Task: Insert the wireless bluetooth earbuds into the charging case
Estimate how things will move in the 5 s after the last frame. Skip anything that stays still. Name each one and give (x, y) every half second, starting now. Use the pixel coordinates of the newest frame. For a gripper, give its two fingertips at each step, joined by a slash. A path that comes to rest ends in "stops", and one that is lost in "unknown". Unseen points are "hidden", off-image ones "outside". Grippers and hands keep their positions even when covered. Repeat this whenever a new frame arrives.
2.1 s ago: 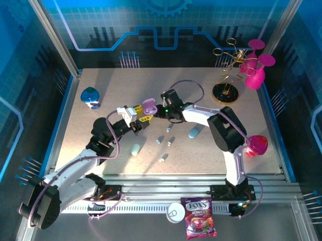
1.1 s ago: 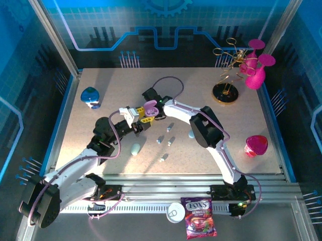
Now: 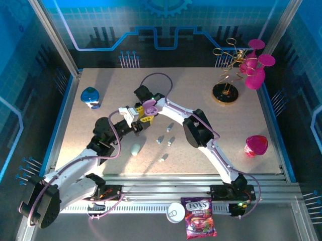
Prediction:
robot's right gripper: (138, 111)/(145, 110) (141, 111)/(144, 110) (149, 117)/(152, 116) (181, 122)/(185, 122) (177, 126)/(185, 125) (172, 127)/(180, 127) (172, 124)/(178, 124) (169, 129)/(174, 129) (171, 131)/(176, 131) (170, 127)/(175, 127) (171, 131)/(176, 130)

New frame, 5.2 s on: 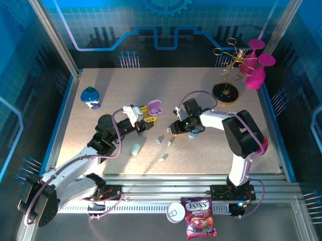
purple charging case: (154, 108) (155, 108) (155, 108) (156, 108) (158, 109) (160, 112) (161, 114) stops
purple earbud: (176, 133) (176, 133) hidden hidden hidden hidden hidden (164, 118) stops
robot's left gripper: (153, 110)/(157, 116) (153, 110)/(157, 116) (154, 109)/(157, 115) (154, 109)/(158, 115) (158, 110)/(162, 115) (159, 114)/(163, 119) (160, 117)/(163, 122) (160, 117)/(163, 122) (160, 117)/(163, 122) (160, 117)/(163, 122) (162, 115)/(164, 121)
robot's right gripper: (172, 132)/(175, 131) (172, 133)/(175, 132) (173, 134)/(175, 134) (175, 131)/(177, 130) (180, 123)/(182, 122) (171, 116)/(173, 115) (167, 114)/(169, 113) (165, 115)/(167, 114) (165, 117)/(167, 115) (163, 118)/(168, 114) (174, 109)/(182, 106)

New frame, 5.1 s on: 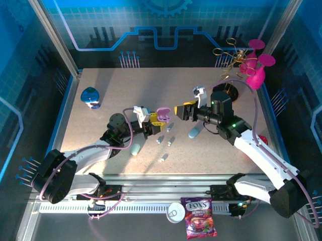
purple charging case: (163, 115) (164, 118) (164, 117) (164, 113) (163, 111) (170, 110) (169, 107) stops
robot's left gripper: (163, 117)/(165, 122) (164, 121)/(166, 127) (163, 115)/(166, 121) (163, 111)/(165, 117) (163, 110)/(165, 116) (155, 108)/(165, 123) (146, 116)/(159, 128) (145, 119)/(158, 131) (136, 126)/(151, 132) (128, 144)/(142, 144) (131, 151)/(140, 152)
robot's right gripper: (176, 108)/(184, 105) (168, 110)/(176, 109) (168, 115)/(175, 113) (168, 112)/(170, 117) (165, 111)/(165, 113) (172, 110)/(173, 111) (168, 104)/(170, 105) (167, 102)/(172, 105) (173, 101)/(186, 102) (176, 106)/(189, 106) (176, 106)/(188, 106)

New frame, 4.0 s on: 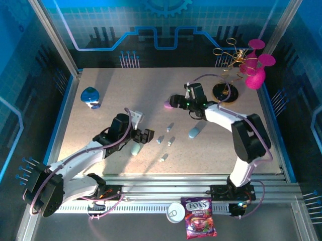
mint green charging case: (135, 149) hidden hidden hidden (158, 128) (167, 125) (167, 125) (171, 119) (173, 114) (174, 110) (174, 111)
robot's left gripper: (137, 124)/(152, 131) (128, 143)/(142, 144) (131, 151)/(141, 152) (133, 152)/(139, 152) (150, 134)/(154, 137) (165, 124)/(168, 130) (165, 125)/(168, 131) (165, 114)/(172, 129) (167, 106)/(174, 120) (170, 108)/(175, 118) (171, 107)/(175, 116)
robot's right gripper: (172, 101)/(185, 102) (176, 106)/(189, 106) (176, 106)/(188, 106) (175, 106)/(187, 106) (177, 109)/(188, 111) (170, 123)/(177, 125) (169, 127)/(170, 127) (172, 120)/(173, 121) (176, 112)/(175, 113) stops

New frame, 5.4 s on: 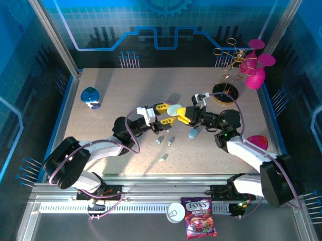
mint green charging case: (174, 111) (175, 112) (173, 112) (171, 116) (171, 118) (170, 119) (166, 116) (161, 114) (159, 114) stops
robot's left gripper: (172, 107)/(176, 117) (174, 110)/(176, 116) (167, 109)/(169, 113) (169, 116)/(170, 121) (169, 117)/(169, 122) (168, 121)/(168, 126) (164, 118)/(165, 123) (158, 115)/(159, 120) stops
robot's right gripper: (178, 112)/(177, 114) (178, 111)/(175, 115) (182, 116)/(186, 112) (174, 124)/(181, 110) (173, 121)/(180, 109) (175, 117)/(184, 107) (176, 118)/(187, 104) (180, 120)/(190, 117) (168, 138)/(177, 139) (166, 138)/(172, 139) (165, 141)/(171, 142)

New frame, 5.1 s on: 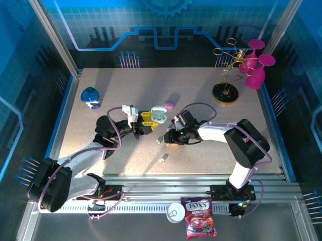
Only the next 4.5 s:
mint green earbud: (168, 144) (167, 144) (166, 145) (164, 145) (163, 146) (162, 146) (161, 147) hidden hidden hidden
robot's right gripper: (165, 141)/(170, 142) (165, 141)/(169, 141) (164, 141)/(167, 142) (162, 142)/(166, 143) (162, 144)/(165, 144) stops

